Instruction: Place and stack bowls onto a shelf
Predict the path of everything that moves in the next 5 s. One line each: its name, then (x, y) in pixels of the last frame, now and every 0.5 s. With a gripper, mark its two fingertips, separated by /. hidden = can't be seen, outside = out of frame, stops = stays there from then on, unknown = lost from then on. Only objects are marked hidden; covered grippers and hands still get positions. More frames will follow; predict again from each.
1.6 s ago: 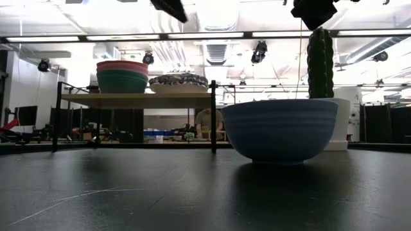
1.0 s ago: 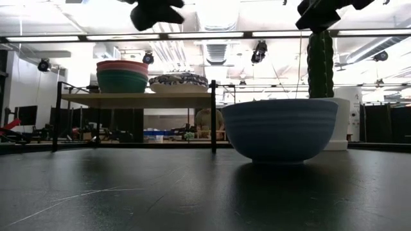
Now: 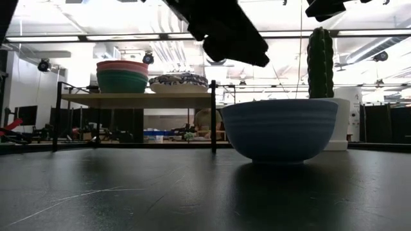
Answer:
blue ribbed bowl: (279, 131) (280, 131) (280, 132) (280, 132) (277, 131) (241, 74) (193, 35) (140, 44) (123, 50) (124, 53) (123, 54)
left gripper: (267, 47)/(267, 63) (271, 78)/(268, 85) (291, 54)/(289, 66) (265, 100)/(261, 99) (269, 119)/(264, 115) (230, 56)/(227, 55) (185, 15)/(182, 16) (146, 35)/(143, 33) (133, 46)/(131, 43) (136, 49)/(133, 47) (136, 48)/(133, 46)

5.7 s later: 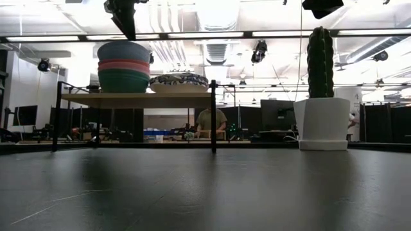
blue ribbed bowl: (123, 55) (123, 55) (123, 55) (123, 62) stops
left gripper: (134, 40)/(130, 40) (150, 24)/(145, 25) (153, 42)/(150, 42) (153, 60)/(148, 60) (144, 60)/(140, 61) (136, 61)/(132, 61) (128, 61)/(124, 62) (140, 36)/(138, 39) (152, 10)/(151, 17) (157, 7)/(156, 15) (158, 7)/(157, 15)
right gripper: (305, 0)/(302, 6) (306, 0)/(303, 7) (306, 0)/(303, 8) (306, 0)/(303, 8) (305, 0)/(302, 7) (304, 0)/(301, 6) (303, 0)/(300, 4) (321, 24)/(318, 29) (340, 48)/(337, 53) (398, 82)/(397, 86) (410, 113)/(410, 114)

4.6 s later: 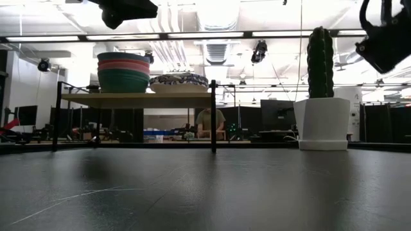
white bowl with patterned rim: hidden hidden hidden (258, 23) (199, 20) (188, 47) (182, 60) (177, 70) (179, 65) (180, 69) (181, 74)
left gripper: (158, 8)/(156, 16) (159, 6)/(157, 15) (158, 3)/(156, 7) (153, 0)/(151, 2) (143, 0)/(141, 1) (141, 0)/(140, 2) (142, 0)/(140, 2) (142, 0)/(141, 2) stops
right gripper: (410, 90)/(410, 93) (410, 119)/(410, 119) (363, 48)/(359, 48) (287, 0)/(285, 0) (197, 12)/(201, 11) (186, 41)/(190, 37) (176, 44)/(183, 25) (168, 48)/(176, 18) (167, 49)/(173, 19) (166, 55)/(172, 24) (165, 53)/(171, 20)

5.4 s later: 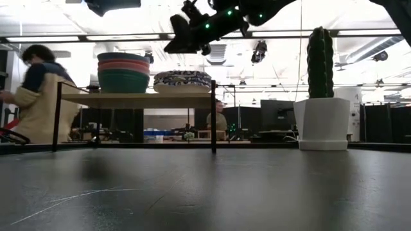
left gripper: (141, 0)/(140, 6) (113, 11)/(114, 18) (95, 23)/(98, 30) (96, 33)/(98, 40) (101, 42)/(103, 51) (104, 48)/(106, 58) stops
right gripper: (164, 51)/(171, 17) (201, 50)/(205, 39) (266, 42)/(269, 38) (293, 42)/(296, 37) (309, 45)/(312, 40) (317, 51)/(320, 45) (315, 58)/(318, 51) stops

